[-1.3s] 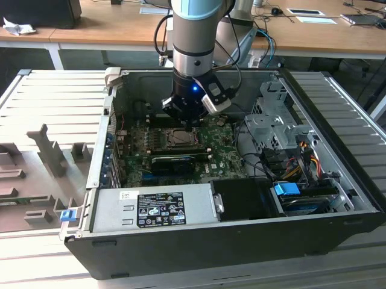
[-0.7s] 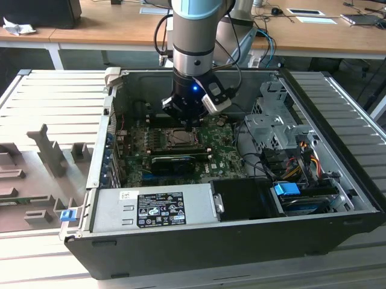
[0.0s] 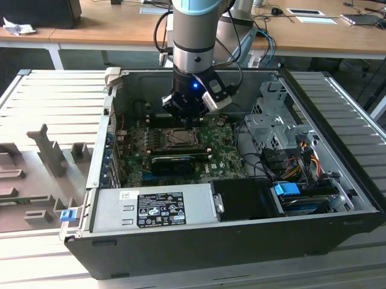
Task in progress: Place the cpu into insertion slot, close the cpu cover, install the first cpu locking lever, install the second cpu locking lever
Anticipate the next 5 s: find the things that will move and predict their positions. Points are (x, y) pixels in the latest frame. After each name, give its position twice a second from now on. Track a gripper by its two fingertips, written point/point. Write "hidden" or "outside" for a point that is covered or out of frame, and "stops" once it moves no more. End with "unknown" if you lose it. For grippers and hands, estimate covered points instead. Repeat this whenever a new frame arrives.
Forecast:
gripper: (194, 133)/(193, 133) (194, 134)/(193, 134) (194, 136)/(194, 136) (194, 136)/(194, 136) (194, 145)/(193, 145) (190, 144)/(189, 144) (184, 146)/(184, 146) (181, 147)/(181, 147) (179, 148)/(179, 148) (178, 149)/(178, 149) (176, 152)/(176, 152)

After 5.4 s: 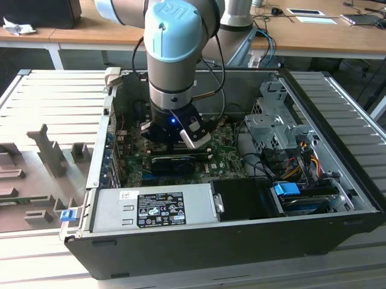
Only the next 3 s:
gripper: (175, 154)/(174, 154) (173, 152)/(173, 152) (171, 152)/(171, 152) (170, 153)/(170, 153) (169, 153)/(169, 153) (168, 152)/(168, 152) (168, 149)/(168, 149)

